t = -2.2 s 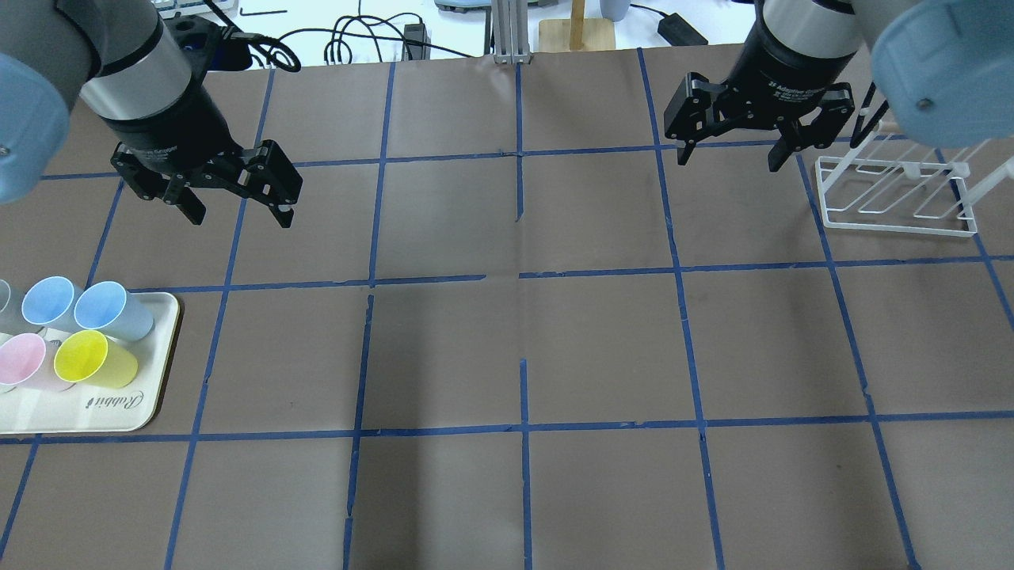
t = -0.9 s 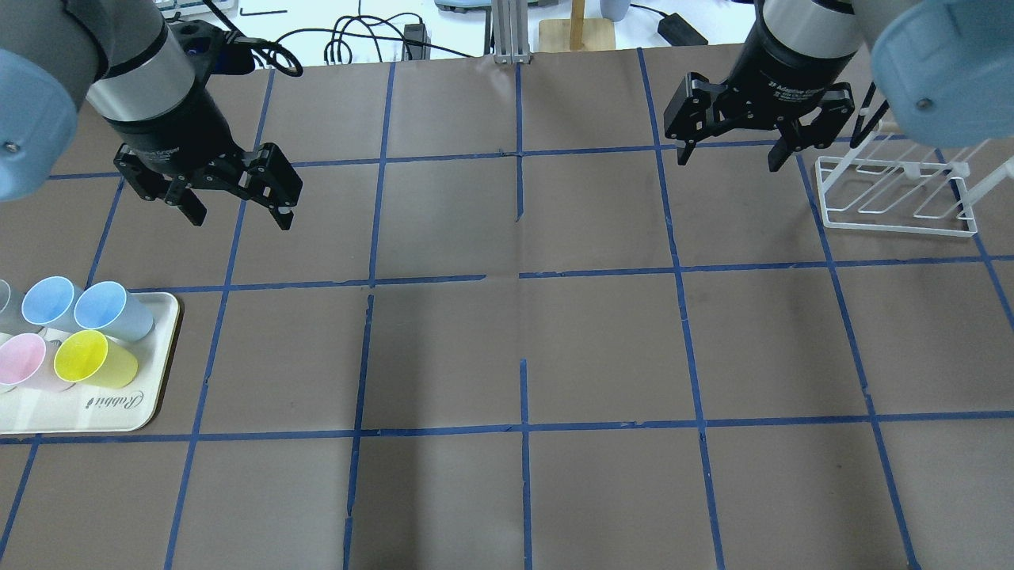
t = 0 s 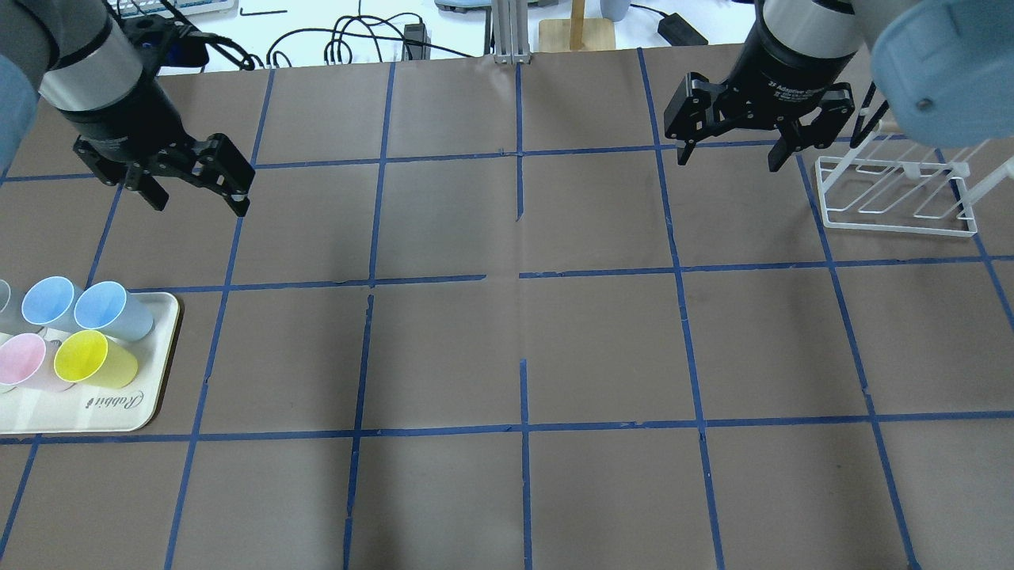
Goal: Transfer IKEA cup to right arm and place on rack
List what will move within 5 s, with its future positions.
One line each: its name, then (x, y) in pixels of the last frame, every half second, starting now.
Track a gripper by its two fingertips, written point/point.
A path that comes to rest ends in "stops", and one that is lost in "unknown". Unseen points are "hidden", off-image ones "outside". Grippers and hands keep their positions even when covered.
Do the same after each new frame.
light blue plastic cup: (114, 312) (114, 312) (114, 312) (114, 312) (114, 312) (114, 312) (114, 312) (114, 312) (114, 312) (117, 310) (122, 289)
robot's left gripper: (166, 205)/(240, 211) (91, 202)/(152, 220) (52, 220)/(96, 248) (57, 235)/(85, 272) (65, 245)/(85, 284) (79, 254)/(96, 292) (87, 261)/(102, 298) (94, 268)/(108, 303) (100, 278)/(110, 306) (115, 298)/(116, 302) (119, 285)/(120, 286)

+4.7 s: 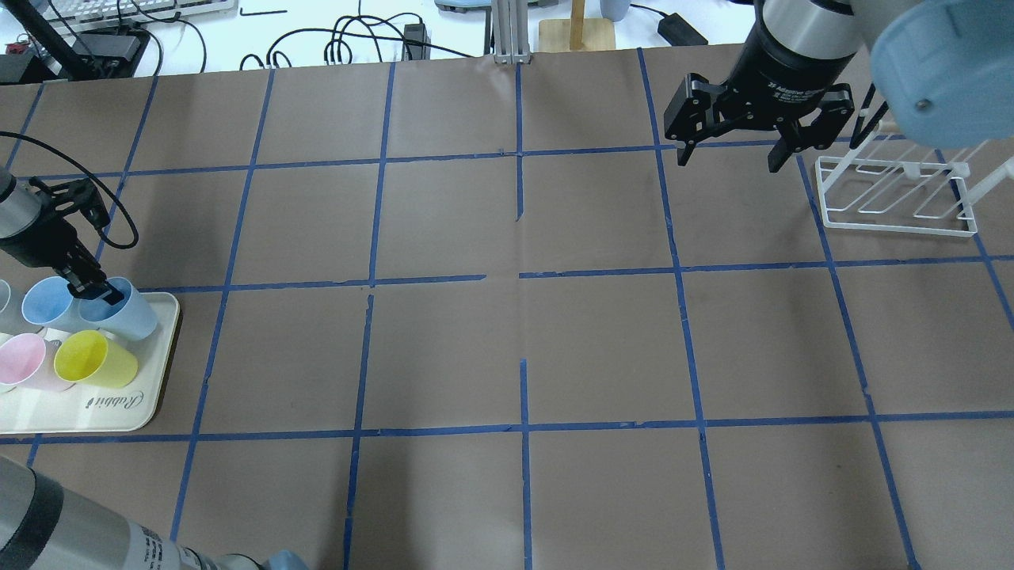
light blue plastic cup: (119, 309) (130, 276) (179, 213) (280, 149) (363, 86) (435, 32) (488, 35) (542, 38) (564, 40) (579, 32) (581, 33)
robot's left gripper: (117, 298)/(118, 299) (119, 270)/(120, 271) (169, 218)/(170, 217) (278, 167)/(279, 166) (361, 121)/(362, 118) (441, 70)/(441, 67) (514, 66)/(514, 63) (545, 78)/(545, 75) (568, 79)/(567, 75) (582, 71)/(582, 68) (585, 68)/(585, 65)
robot's right gripper: (685, 159)/(768, 166) (685, 159)/(768, 166) (685, 159)/(767, 166) (680, 149)/(758, 159) (705, 108)/(767, 145) (719, 71)/(755, 128) (694, 22)/(700, 97) outside/(678, 82) (658, 0)/(648, 86) outside/(641, 76) outside/(639, 71)

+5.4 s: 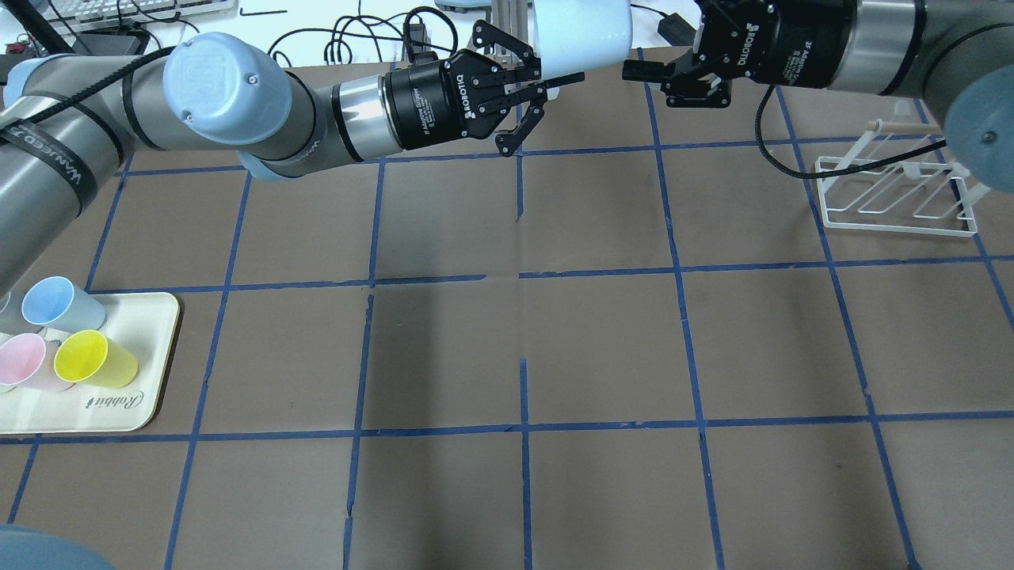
light blue plastic cup: (581, 33) (581, 33) (582, 31) (583, 30) (583, 29) (583, 28) (586, 28) (614, 44) (699, 103) (823, 128) (911, 142)
robot's left gripper: (585, 71)/(584, 68) (585, 71)/(585, 68) (586, 70)/(585, 67) (585, 68)/(585, 65) (586, 67)/(585, 64) (586, 67)/(585, 61) (565, 94)/(552, 16) (476, 111)/(464, 18) (347, 166)/(374, 86) (200, 210)/(268, 175) (161, 216)/(243, 199)
robot's right gripper: outside/(624, 64) outside/(617, 65) outside/(616, 63) outside/(611, 59) outside/(610, 55) outside/(609, 52) outside/(612, 43) (624, 2)/(632, 53) (697, 73)/(728, 98) (823, 115)/(868, 115) (907, 128)/(951, 115)

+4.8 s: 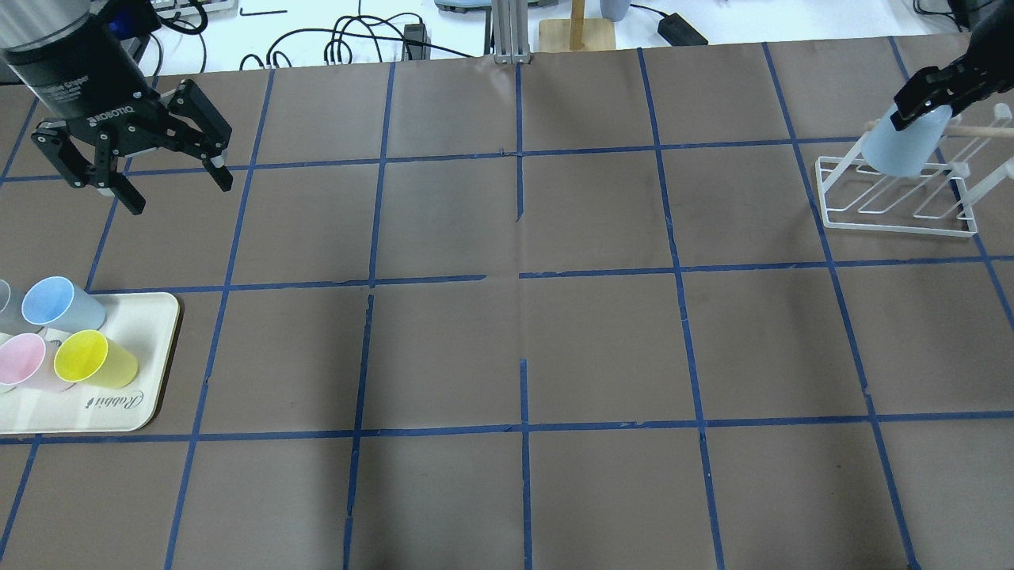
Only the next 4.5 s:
light blue plastic cup: (905, 139) (912, 148) (908, 156) (904, 169) (899, 181) (895, 193) stops
robot's left gripper: (150, 210)/(230, 189) (201, 228)/(280, 214) (248, 234)/(327, 230) (253, 242)/(330, 243) (244, 243)/(321, 245) (238, 237)/(316, 238) (232, 229)/(310, 231) (223, 222)/(300, 224) stops
robot's right gripper: (895, 123)/(941, 112) (907, 134)/(950, 120) (902, 145)/(942, 130) (902, 154)/(940, 139) (902, 147)/(958, 126) (922, 130)/(986, 109) (895, 132)/(970, 120) (756, 133)/(839, 131) (688, 146)/(771, 145) (686, 146)/(771, 145)

